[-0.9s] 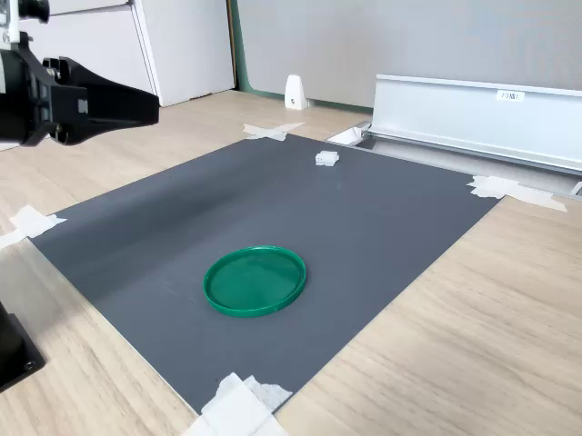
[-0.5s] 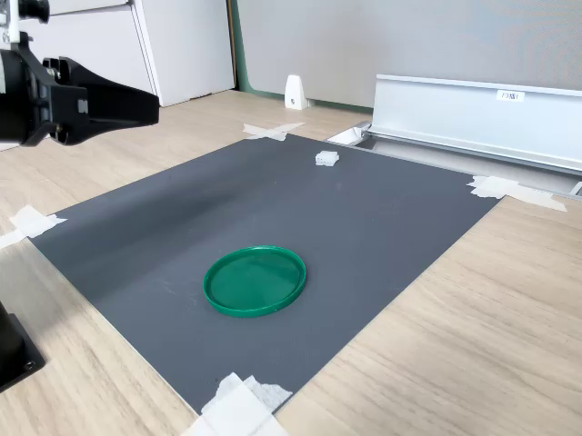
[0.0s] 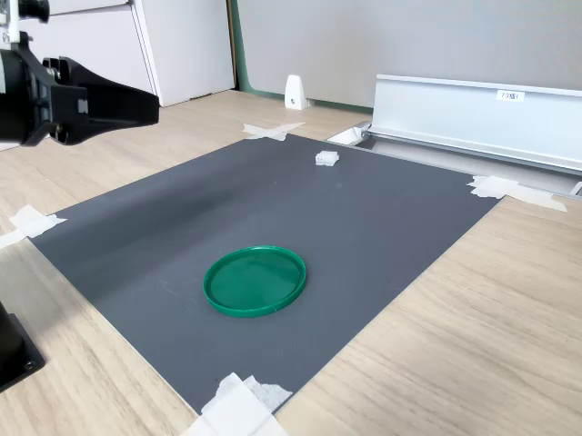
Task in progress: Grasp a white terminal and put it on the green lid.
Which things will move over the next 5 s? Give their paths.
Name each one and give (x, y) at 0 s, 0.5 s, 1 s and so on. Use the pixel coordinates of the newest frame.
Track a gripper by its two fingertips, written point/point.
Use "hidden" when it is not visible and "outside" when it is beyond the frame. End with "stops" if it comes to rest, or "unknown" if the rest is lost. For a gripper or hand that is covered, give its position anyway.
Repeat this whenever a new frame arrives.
white terminal block: (326, 158) (326, 158) (326, 158) (326, 158) (326, 158) (326, 158) (326, 158) (326, 158) (326, 158) (322, 150) (317, 140)
gripper: (147, 110)/(147, 110) (147, 110)/(147, 110) (147, 110)/(147, 110) (147, 110)/(147, 110) (162, 59)/(162, 59) (215, 78)/(215, 78) (279, 79)/(297, 80) (274, 100)/(324, 104) (297, 140)/(345, 144) (301, 155)/(348, 160) (310, 154)/(332, 157)

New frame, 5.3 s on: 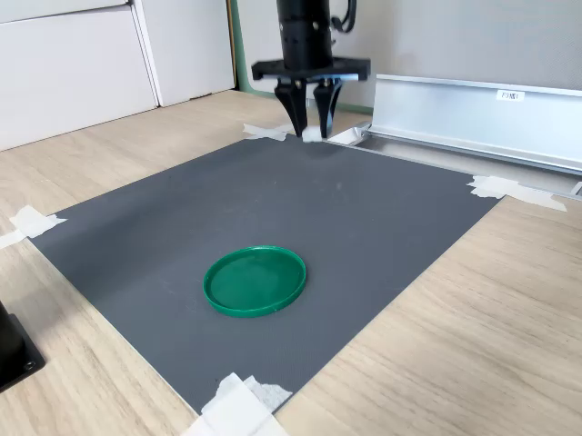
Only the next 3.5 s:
white terminal block: (314, 134) (256, 169) (236, 206) (242, 244) (247, 269) (251, 274) stops
gripper: (303, 128)/(326, 129) (254, 133)/(279, 138) (201, 233)/(229, 242) (234, 251)/(263, 260) (226, 257)/(269, 271) (210, 235)/(264, 250) (228, 92)/(234, 92) (183, 6)/(183, 6)

